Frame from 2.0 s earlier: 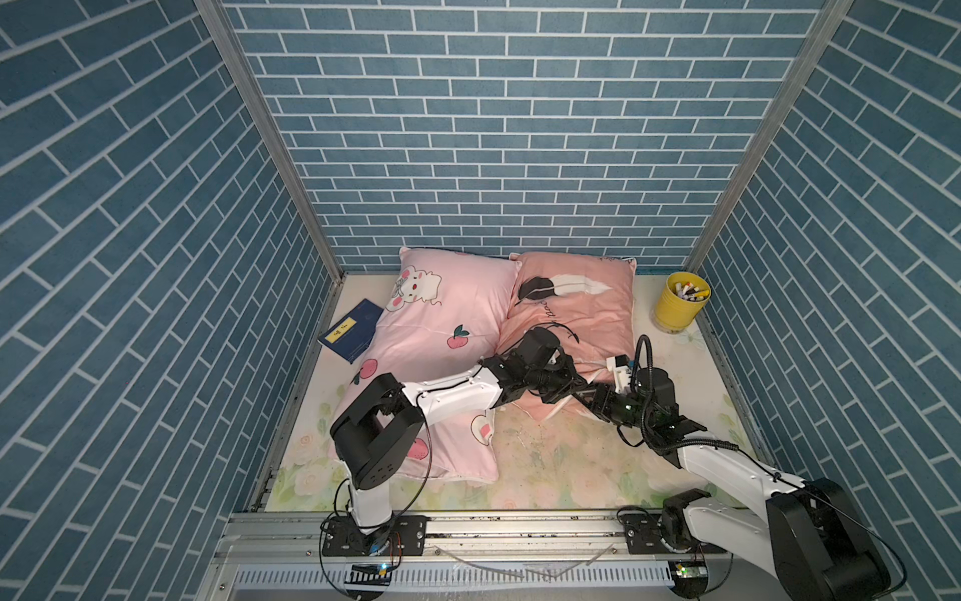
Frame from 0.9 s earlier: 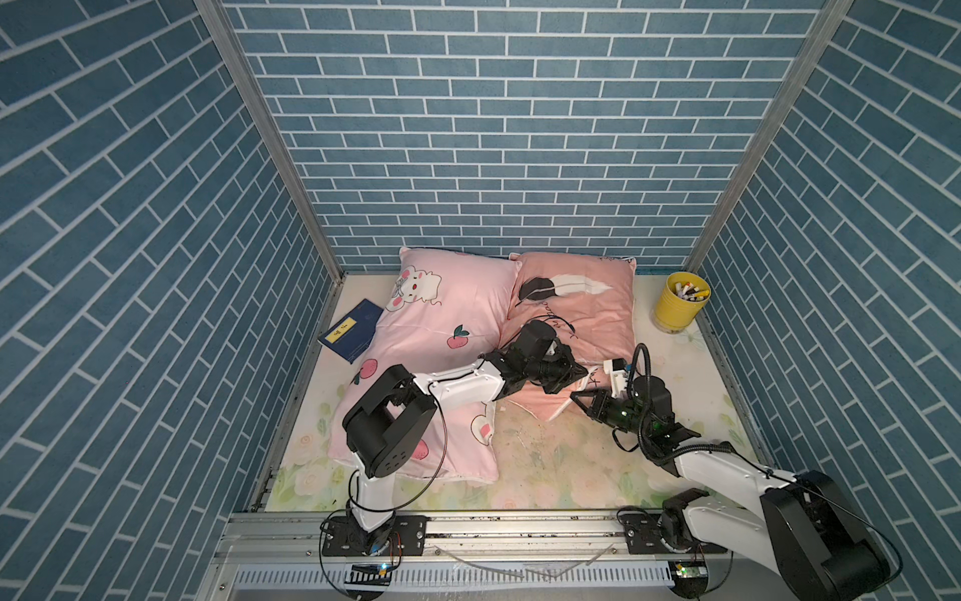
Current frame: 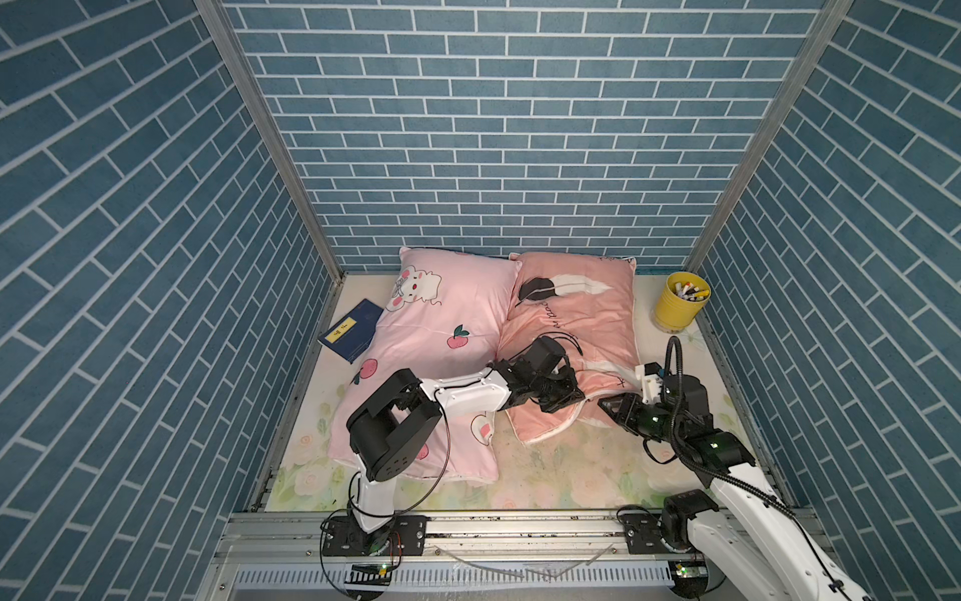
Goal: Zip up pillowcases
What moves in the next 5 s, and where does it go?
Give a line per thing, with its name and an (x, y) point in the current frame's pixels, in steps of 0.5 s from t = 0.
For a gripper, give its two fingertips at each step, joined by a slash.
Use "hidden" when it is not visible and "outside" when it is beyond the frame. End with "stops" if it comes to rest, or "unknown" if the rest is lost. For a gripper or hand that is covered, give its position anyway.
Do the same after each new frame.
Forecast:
light pink cartoon-print pillow: (434, 367) (434, 367) (434, 367) (434, 367) (434, 367) (434, 367) (434, 367) (436, 366) (449, 361) (458, 358) (459, 356)
robot's left gripper: (584, 397)/(584, 397) (582, 410)/(582, 410) (577, 415)/(577, 415) (517, 451)/(517, 451) (499, 420)/(530, 421) (430, 417)/(457, 415) (434, 450)/(458, 444) (449, 441)/(468, 434) (464, 430)/(481, 423) (494, 414)/(508, 405) (496, 407)/(509, 399)
robot's right gripper: (599, 402)/(605, 407) (595, 401)/(604, 410) (604, 412)/(604, 412) (618, 401)/(618, 401) (621, 368)/(642, 379) (541, 417)/(558, 420) (475, 452)/(492, 451) (475, 447)/(478, 447) (518, 409)/(518, 409) (535, 402)/(548, 407) (541, 414)/(559, 414)

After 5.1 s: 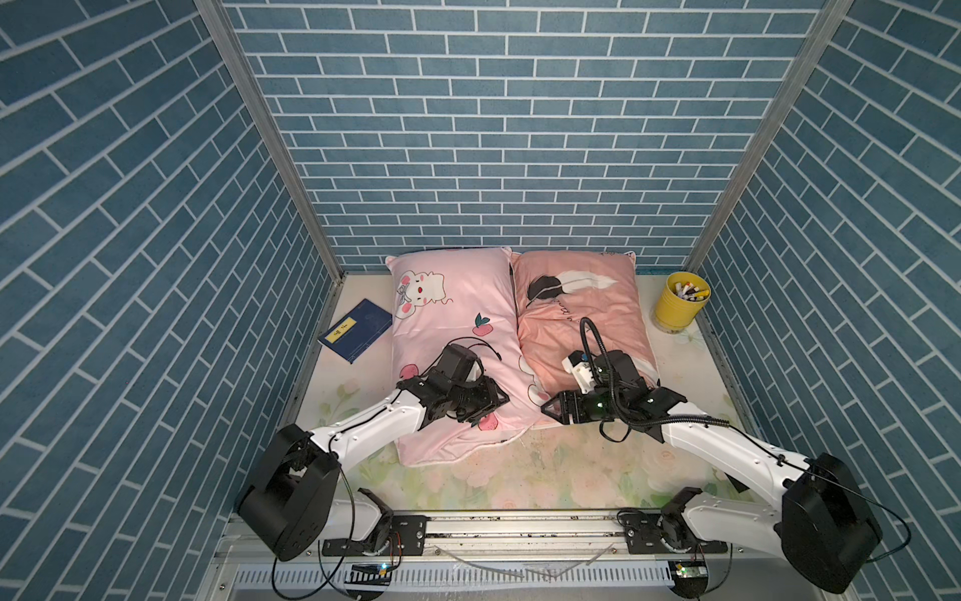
robot's left gripper: (495, 406)/(508, 398) (494, 399)/(506, 391) (493, 393)/(505, 385) (491, 393)/(504, 385) (472, 376)/(498, 370) (499, 407)/(516, 406) (528, 404)/(540, 400) (531, 392)/(544, 388) (514, 382)/(526, 377) (533, 398)/(544, 393) (538, 395)/(550, 389)
robot's right gripper: (542, 410)/(561, 408) (536, 414)/(553, 404) (529, 421)/(543, 410) (531, 419)/(532, 419) (532, 414)/(532, 414) (534, 409)/(535, 410) (538, 408)/(538, 408) (536, 402)/(537, 402) (545, 393)/(545, 393) (550, 391)/(550, 391) (553, 392)/(553, 392)

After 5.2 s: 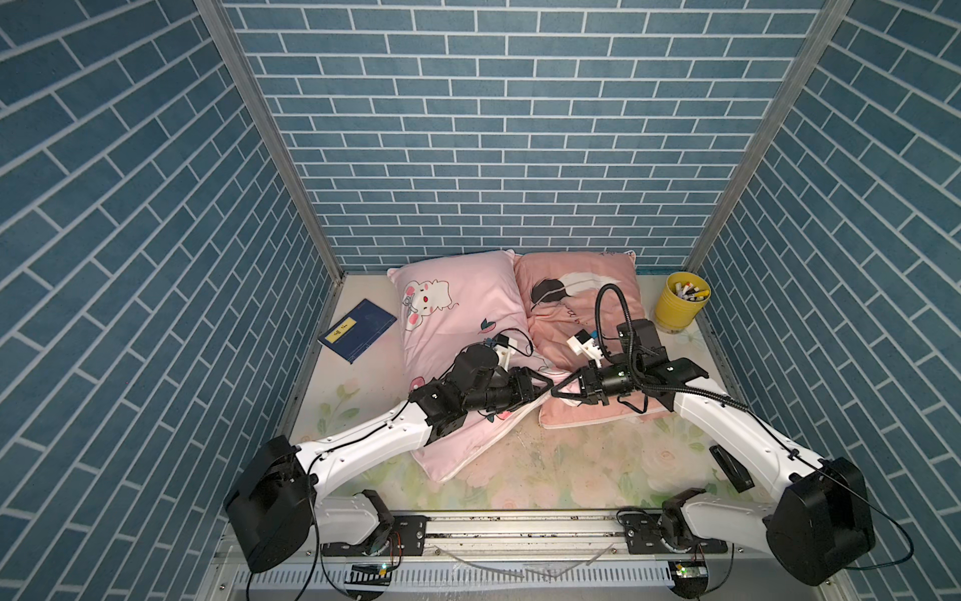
robot's left gripper: (541, 389)/(552, 383) (546, 385)/(556, 379) (549, 384)/(559, 377) (529, 385)/(540, 379) (528, 375)/(539, 370) (526, 375)/(536, 370) (522, 375)/(533, 370) (516, 412)/(528, 410) (517, 438)/(528, 436) (527, 437)/(536, 435) (528, 439)/(538, 437)
robot's right gripper: (553, 392)/(553, 392) (556, 390)/(556, 390) (558, 389)/(562, 393) (558, 442)/(577, 447) (538, 455)/(555, 451) (532, 442)/(541, 440) (536, 451)/(536, 451) (532, 452)/(533, 452) (532, 440)/(532, 440) stops

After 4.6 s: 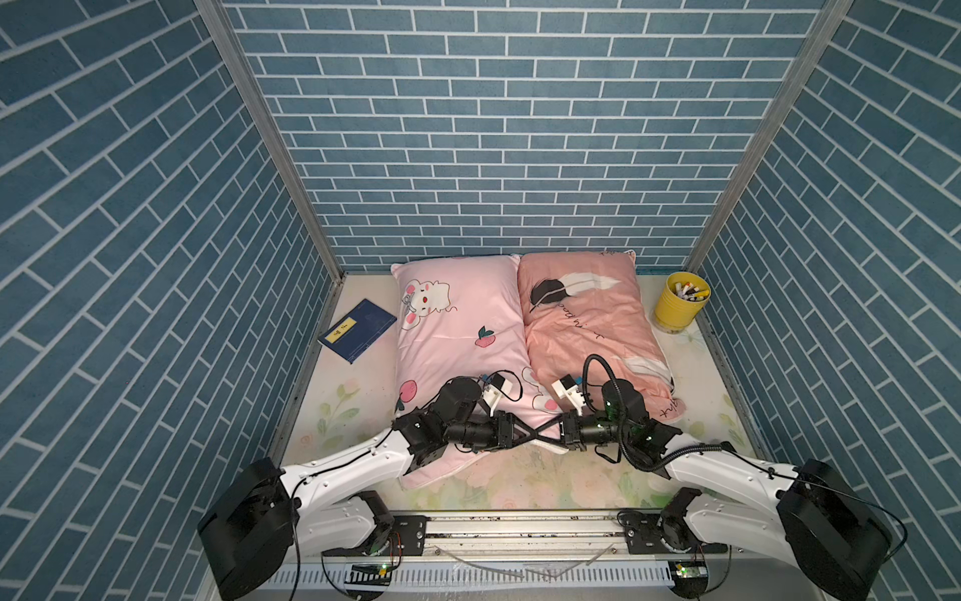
robot's left gripper: (527, 439)/(536, 437) (529, 438)/(538, 436) (530, 437)/(535, 435) (531, 440)/(534, 439) (533, 442)/(535, 442) (531, 442)/(531, 442) (510, 452)/(510, 452) (462, 480)/(462, 480) (429, 477)/(429, 477) (361, 419)/(406, 407) (353, 386)/(393, 380)
robot's right gripper: (533, 434)/(533, 434) (533, 434)/(533, 434) (535, 435)/(535, 435) (535, 435)/(536, 435) (536, 435)/(536, 435) (537, 434)/(537, 434) (543, 416)/(544, 416) (550, 401)/(550, 401) (561, 398)/(561, 398) (590, 352)/(627, 352) (641, 359)/(681, 361)

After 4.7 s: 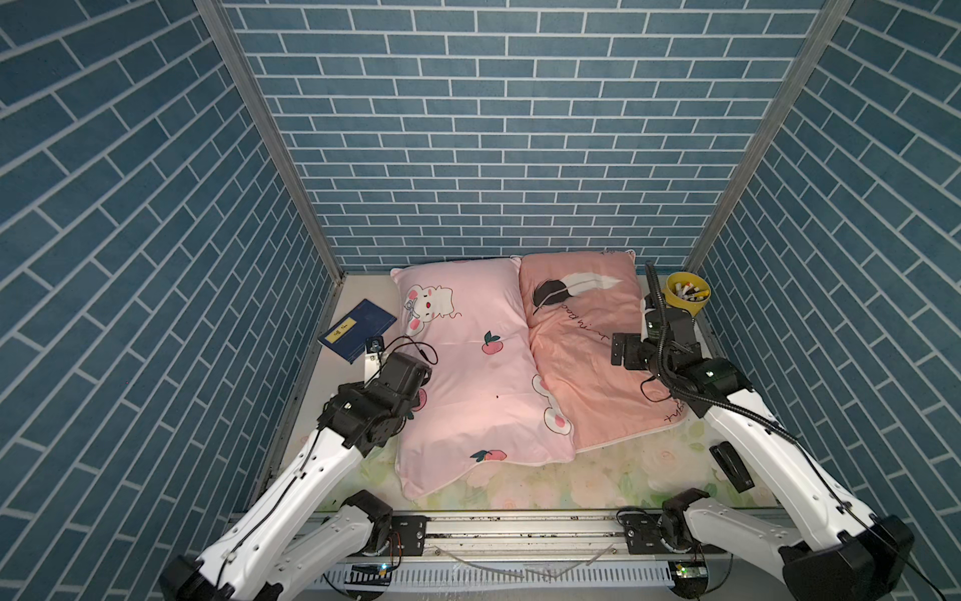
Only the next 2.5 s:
robot's left gripper: (355, 390)/(401, 382) (360, 368)/(399, 364) (369, 355)/(406, 353) stops
robot's right gripper: (615, 340)/(657, 340) (641, 364)/(680, 367) (646, 351)/(684, 359) (649, 349)/(686, 357) (645, 350)/(681, 357) (641, 350)/(677, 355)

